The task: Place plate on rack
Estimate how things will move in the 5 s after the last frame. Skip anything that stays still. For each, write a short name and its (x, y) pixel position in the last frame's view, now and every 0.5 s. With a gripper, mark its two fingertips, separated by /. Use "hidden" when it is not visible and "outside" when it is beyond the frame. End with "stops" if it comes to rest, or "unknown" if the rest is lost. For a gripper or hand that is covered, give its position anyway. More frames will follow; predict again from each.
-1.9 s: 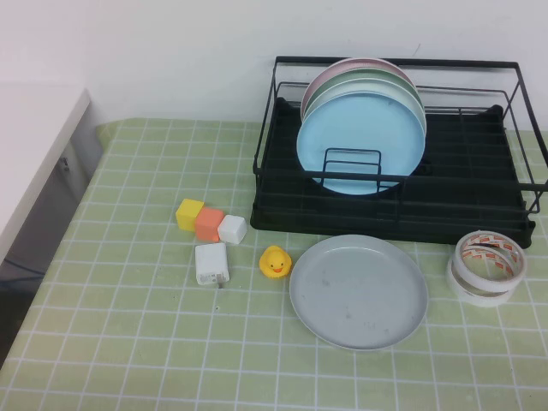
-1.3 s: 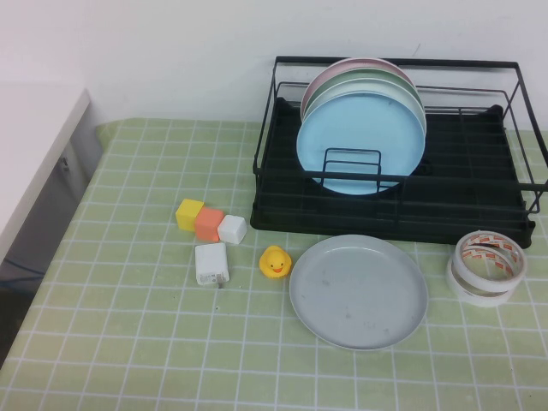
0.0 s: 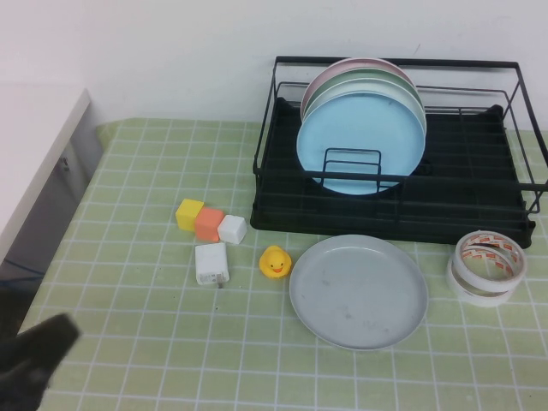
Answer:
grey plate: (359, 292) (359, 292) (359, 292) (359, 292) (365, 291) (371, 303) (372, 271) (372, 276) (368, 283) (366, 273) (367, 263)
robot's left gripper: (68, 323)/(68, 323) (108, 248)/(108, 248) (239, 274)/(243, 275) (283, 299)/(313, 303) (294, 304)/(321, 308) (306, 312)/(306, 312) (301, 264)/(302, 264) (279, 261)/(279, 261) (275, 265)/(276, 265) (274, 256)/(275, 256) (231, 228)/(265, 239)
robot's right gripper: outside outside outside outside outside outside outside outside (445, 236)/(459, 222) (394, 276)/(398, 269) (398, 266)/(403, 258)

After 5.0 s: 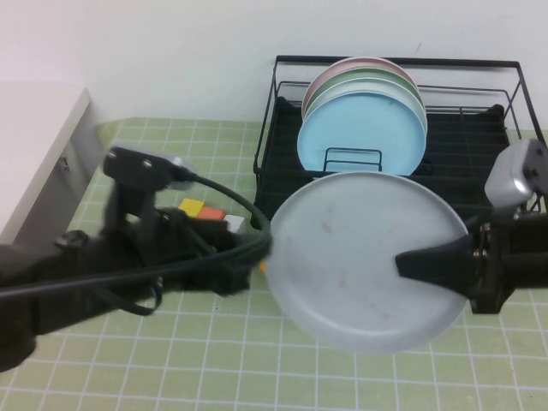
grey plate: (367, 263) (363, 194) (359, 125) (357, 81) (350, 92) (349, 103) (349, 128) (348, 156) stops
robot's left gripper: (231, 228)/(265, 239) (164, 215)/(166, 215) (193, 309)/(194, 309) (154, 332)/(154, 332) (157, 363)/(157, 363) (163, 374)/(163, 374) (167, 381)/(167, 381) (178, 404)/(178, 404) (135, 402)/(135, 402) outside outside
robot's right gripper: (398, 266)/(403, 258) (403, 156)/(408, 146) (376, 112)/(376, 103) (389, 68)/(390, 57) (380, 93)/(384, 85) (371, 102)/(374, 94) (383, 125)/(385, 117) (381, 132)/(390, 110) (454, 22)/(462, 11) outside outside

